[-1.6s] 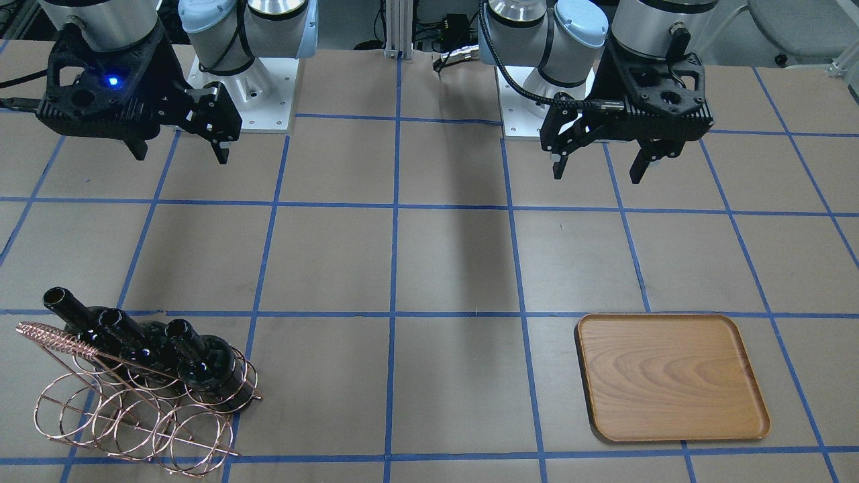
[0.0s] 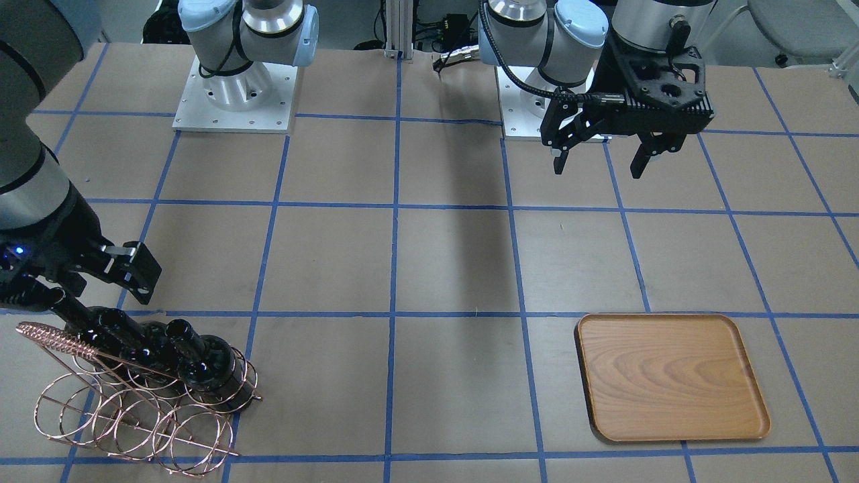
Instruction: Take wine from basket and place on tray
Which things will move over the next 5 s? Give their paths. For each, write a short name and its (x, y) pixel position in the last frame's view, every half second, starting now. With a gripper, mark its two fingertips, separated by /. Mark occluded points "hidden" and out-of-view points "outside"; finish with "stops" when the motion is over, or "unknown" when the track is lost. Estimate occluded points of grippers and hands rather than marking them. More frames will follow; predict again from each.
dark wine bottle: (152, 349) (152, 349) (152, 349) (152, 349) (147, 346) (140, 340) (167, 324) (258, 285) (350, 247) (402, 234) (418, 245)
robot's right gripper: (150, 298)/(85, 291) (156, 322)/(91, 315) (159, 331)/(99, 325) (157, 338)/(104, 332) (149, 338)/(117, 335) (144, 337)/(121, 335) (107, 292)/(80, 289) (156, 177)/(129, 174) (344, 179)/(321, 176) (432, 214)/(412, 211) (438, 228)/(419, 224)

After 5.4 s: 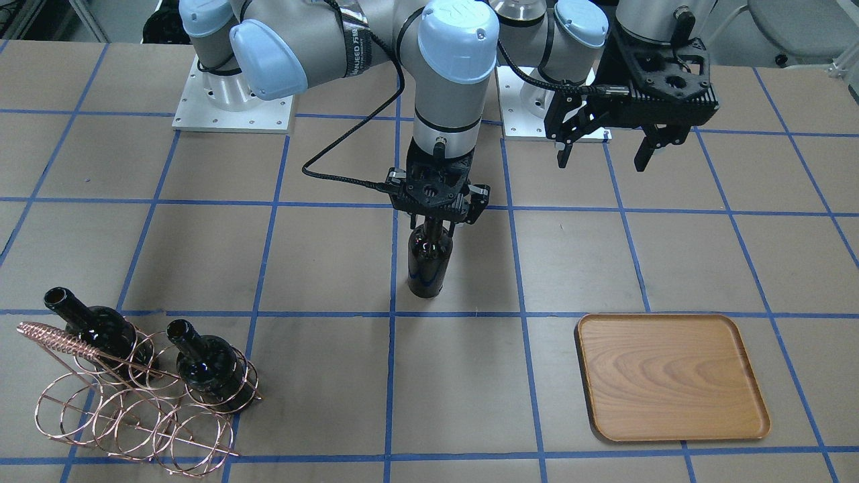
dark wine bottle: (429, 254) (429, 254) (429, 254) (429, 254) (429, 254) (429, 254) (430, 254) (442, 264) (460, 276) (539, 300) (617, 324)
robot's left gripper: (634, 167)/(564, 164) (633, 167)/(563, 163) (624, 172)/(555, 168) (557, 189)/(491, 186) (473, 208)/(412, 206) (455, 219)/(401, 214) (444, 218)/(412, 214) (435, 219)/(417, 217) (480, 235)/(461, 233) (621, 275)/(601, 274) (728, 291)/(708, 290)
robot's right gripper: (445, 230)/(416, 225) (410, 233)/(346, 226) (262, 186)/(187, 182) (237, 149)/(159, 145) stops

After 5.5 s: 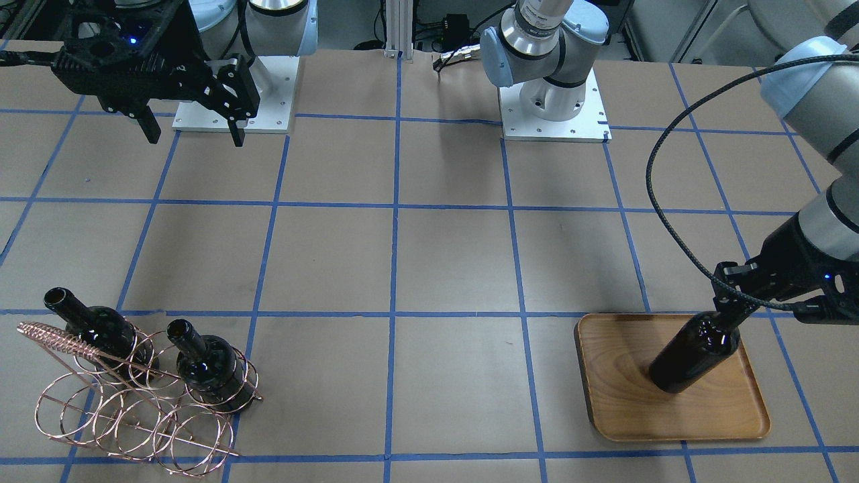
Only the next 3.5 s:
robot's left gripper: (734, 307)/(716, 306) (739, 312)/(721, 311) (750, 311)/(715, 309) (777, 255)/(714, 250) (726, 164)/(659, 165) (629, 149)/(561, 151) (631, 154)/(561, 157) (645, 157)/(575, 161)

